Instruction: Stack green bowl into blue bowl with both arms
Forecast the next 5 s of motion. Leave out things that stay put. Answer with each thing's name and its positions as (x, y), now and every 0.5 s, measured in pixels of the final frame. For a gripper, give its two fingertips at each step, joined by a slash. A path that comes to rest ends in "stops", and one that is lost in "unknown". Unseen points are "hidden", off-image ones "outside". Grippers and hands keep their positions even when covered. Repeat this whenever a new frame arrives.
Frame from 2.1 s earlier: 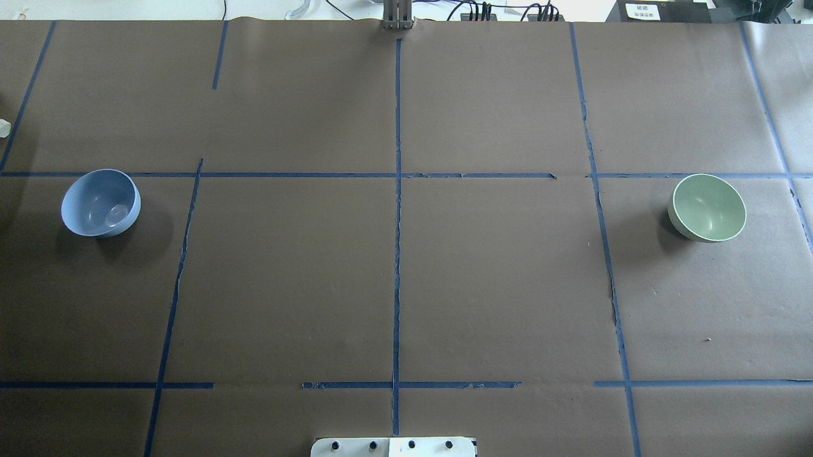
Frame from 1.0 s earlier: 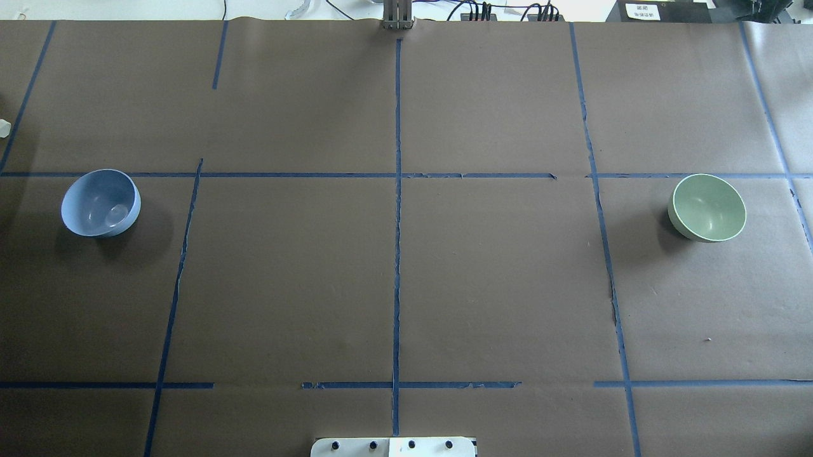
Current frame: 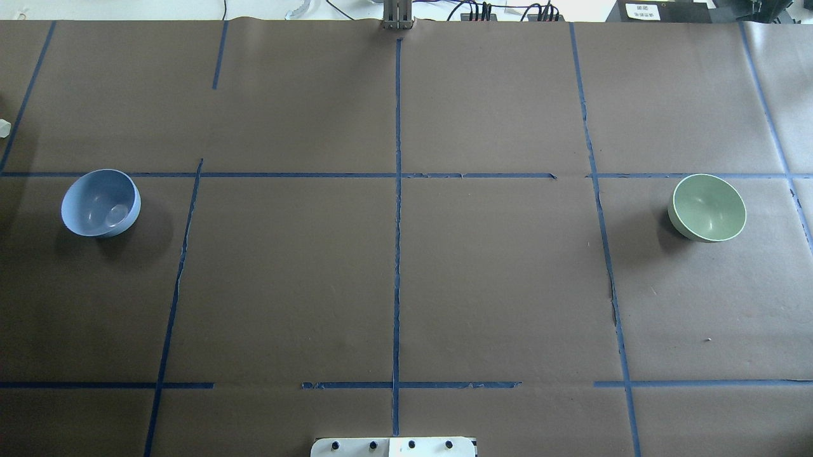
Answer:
blue bowl: (102, 203) (102, 203) (103, 203) (105, 204) (113, 200) (187, 190) (312, 194) (368, 210) (387, 219) (392, 224) (396, 228)
robot's left gripper: outside outside/(22, 183) (21, 205)/(66, 200) (54, 214)/(94, 211) (85, 214)/(89, 213) (158, 184)/(161, 184) (285, 208)/(288, 208) (335, 222)/(338, 221) (357, 231)/(360, 230) (363, 237)/(366, 237) (353, 234)/(377, 231)

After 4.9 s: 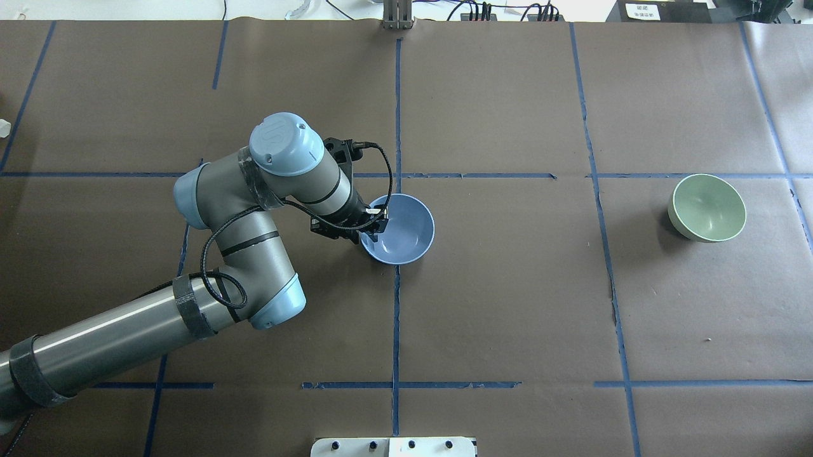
green bowl: (706, 208) (706, 208) (706, 208) (706, 208) (706, 208) (665, 198) (516, 187) (439, 192) (394, 205) (393, 213) (392, 220)
robot's left gripper: (360, 238)/(371, 237) (303, 200)/(348, 190) (199, 171)/(249, 157) (149, 173)/(201, 162) (135, 179)/(188, 169) (103, 178)/(158, 173) outside/(51, 180) outside/(19, 184) stops
robot's right gripper: outside outside (771, 204)/outside (728, 211)/(767, 215) (724, 210)/(741, 212) (689, 199)/(691, 199) (539, 198)/(541, 199) (447, 211)/(449, 212) (429, 226)/(431, 226) (429, 233)/(431, 234) (428, 234)/(430, 235)

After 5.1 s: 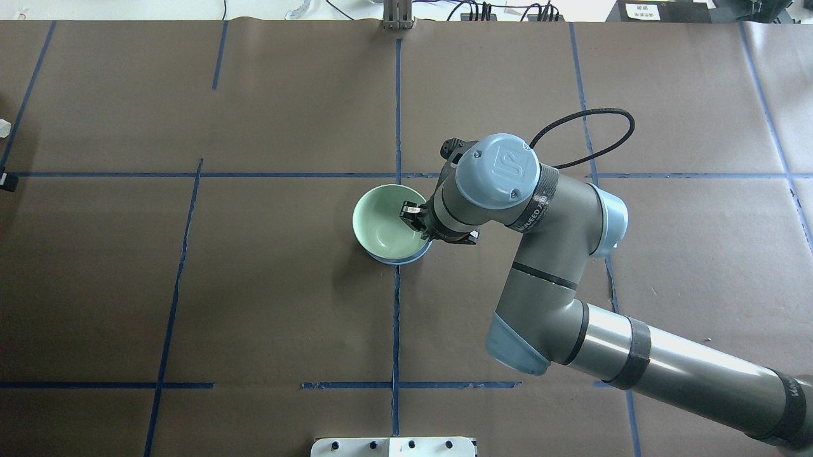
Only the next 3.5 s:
robot's left gripper: outside/(16, 184) outside/(16, 185) outside outside outside stops
robot's right gripper: (426, 233)/(430, 235) (417, 222)/(445, 233) (527, 187)/(578, 206) (715, 183)/(769, 186) outside outside stops

